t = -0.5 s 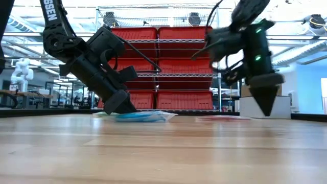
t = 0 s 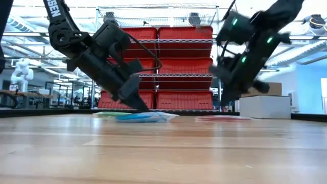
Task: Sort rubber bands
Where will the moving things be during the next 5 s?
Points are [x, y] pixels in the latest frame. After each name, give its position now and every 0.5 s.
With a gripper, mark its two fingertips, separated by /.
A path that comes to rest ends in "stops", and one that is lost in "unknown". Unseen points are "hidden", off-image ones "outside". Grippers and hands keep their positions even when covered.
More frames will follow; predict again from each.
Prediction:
bag of green rubber bands: [115, 114] [115, 114] [115, 114] [115, 114] [115, 114] [115, 114] [108, 113] [86, 114] [69, 116] [60, 119] [60, 119]
bag of blue rubber bands: [144, 117] [151, 117] [159, 118] [164, 119] stops
bag of red rubber bands: [223, 118] [236, 119] [249, 120] [257, 121] stops
robot's left gripper: [148, 110]/[148, 110] [147, 113]/[147, 113] [153, 117]/[153, 117] [178, 123]/[178, 123] [177, 103]/[177, 103] [124, 96]/[124, 96] [99, 119]/[99, 119] [69, 122]/[69, 122] [59, 118]/[59, 118] [81, 96]/[81, 96] [126, 37]/[126, 37]
robot's right gripper: [221, 103]/[221, 103] [221, 123]/[221, 123] [248, 126]/[248, 126] [249, 125]/[249, 125] [241, 114]/[241, 114] [228, 84]/[228, 84] [228, 84]/[228, 84] [228, 84]/[228, 84] [228, 84]/[228, 84] [227, 83]/[227, 83] [224, 57]/[224, 57]

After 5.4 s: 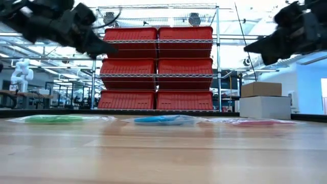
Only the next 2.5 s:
robot's left gripper: [120, 49]/[120, 49] [106, 54]/[106, 53] [103, 47]/[103, 47] [91, 54]/[91, 54] [91, 57]/[91, 57] [91, 57]/[91, 57]
robot's right gripper: [240, 51]/[240, 51] [249, 49]/[249, 49] [247, 54]/[247, 54] [248, 51]/[248, 51] [245, 65]/[245, 65] [245, 67]/[245, 67]

